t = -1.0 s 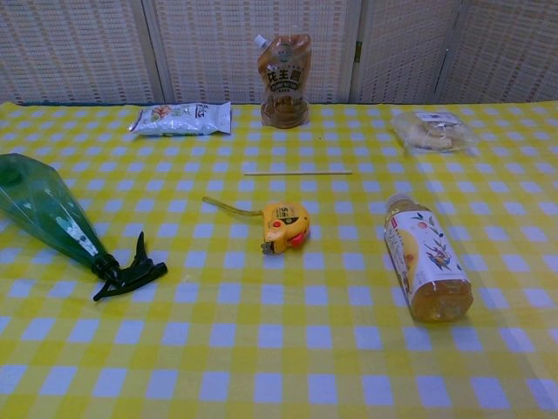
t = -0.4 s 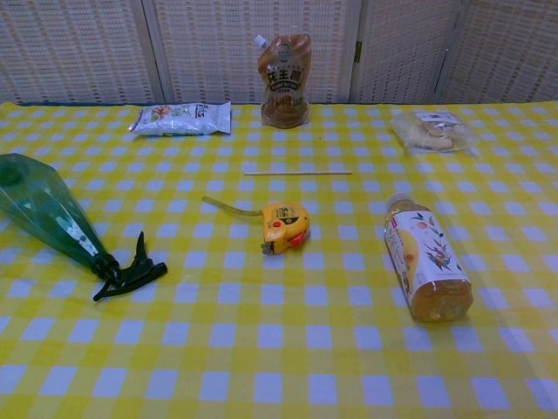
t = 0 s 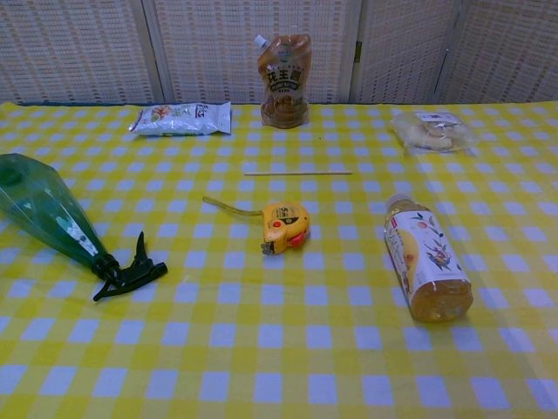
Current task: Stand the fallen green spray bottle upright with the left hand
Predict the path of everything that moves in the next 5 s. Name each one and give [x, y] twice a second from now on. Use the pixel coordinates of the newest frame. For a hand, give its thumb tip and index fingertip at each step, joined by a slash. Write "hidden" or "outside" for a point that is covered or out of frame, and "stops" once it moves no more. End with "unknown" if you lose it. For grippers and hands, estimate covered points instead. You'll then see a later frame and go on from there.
green spray bottle: [63, 222] [63, 222] [63, 222] [63, 222] [63, 221] [62, 210] [53, 165] [34, 149] [13, 172] [21, 178] [23, 181]
left robot hand: outside [0, 229]/[17, 160] [7, 252]/[54, 189] [21, 265]/[81, 211] [46, 270]/[99, 225] [56, 250]/[91, 216] [40, 189]/[63, 150] outside outside outside outside

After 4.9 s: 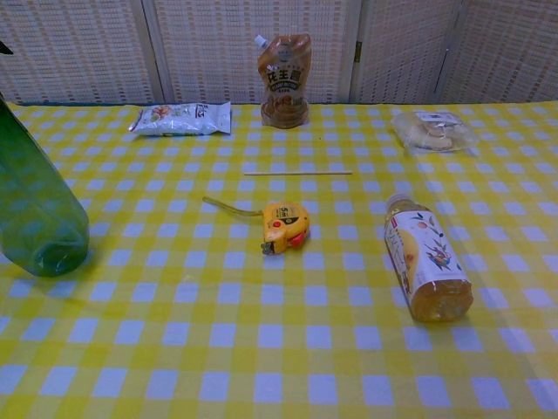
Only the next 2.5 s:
green spray bottle: [23, 180] [24, 185] [24, 190] [21, 194] stops

